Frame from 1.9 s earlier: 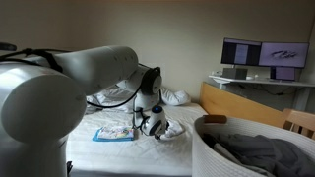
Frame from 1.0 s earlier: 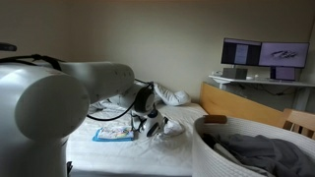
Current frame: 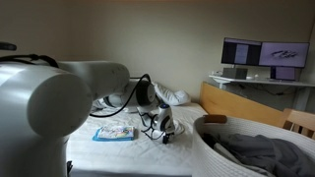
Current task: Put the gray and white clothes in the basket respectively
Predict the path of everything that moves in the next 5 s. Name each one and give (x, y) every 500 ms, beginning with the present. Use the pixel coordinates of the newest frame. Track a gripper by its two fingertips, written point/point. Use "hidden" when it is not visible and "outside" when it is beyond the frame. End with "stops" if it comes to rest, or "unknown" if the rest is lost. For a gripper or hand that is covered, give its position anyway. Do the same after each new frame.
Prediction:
white garment: (169, 129) (169, 129) (170, 128) (170, 128) (170, 122) (170, 111) (173, 96) (184, 76) (208, 56) (254, 43) (244, 47)
gripper: (168, 143)/(173, 135) (168, 141)/(171, 135) (170, 138)/(171, 135) (170, 137)/(171, 135) (172, 122)/(173, 121) (173, 101)/(174, 100) (176, 80)/(177, 79) (189, 56)/(190, 56) (216, 34)/(218, 32) (256, 10)/(258, 8) (245, 4)/(247, 2)

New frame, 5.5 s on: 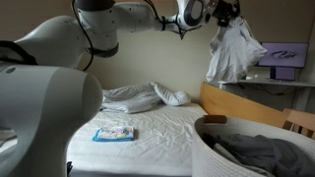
white garment: (234, 52) (224, 58) (228, 60) (252, 61) (274, 69) (294, 69) (297, 69) (295, 69) (292, 69) (280, 113) (270, 143)
gripper: (240, 20)/(242, 19) (234, 29)/(236, 27) (236, 31)/(238, 29) (263, 24)/(266, 22) (283, 33)/(287, 31) outside outside outside outside (307, 67)/(313, 66) (277, 127)/(282, 127)

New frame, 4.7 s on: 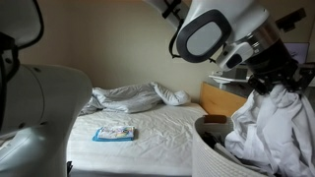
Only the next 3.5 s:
white garment: (276, 136) (265, 150) (262, 145) (261, 144) (259, 147) stops
gripper: (291, 100)/(297, 100) (263, 135)/(275, 136) (247, 119)/(274, 119) (251, 92)/(282, 86) (256, 73)/(286, 64) (236, 71)/(259, 68) (204, 82)/(220, 85) (176, 87)/(190, 93)

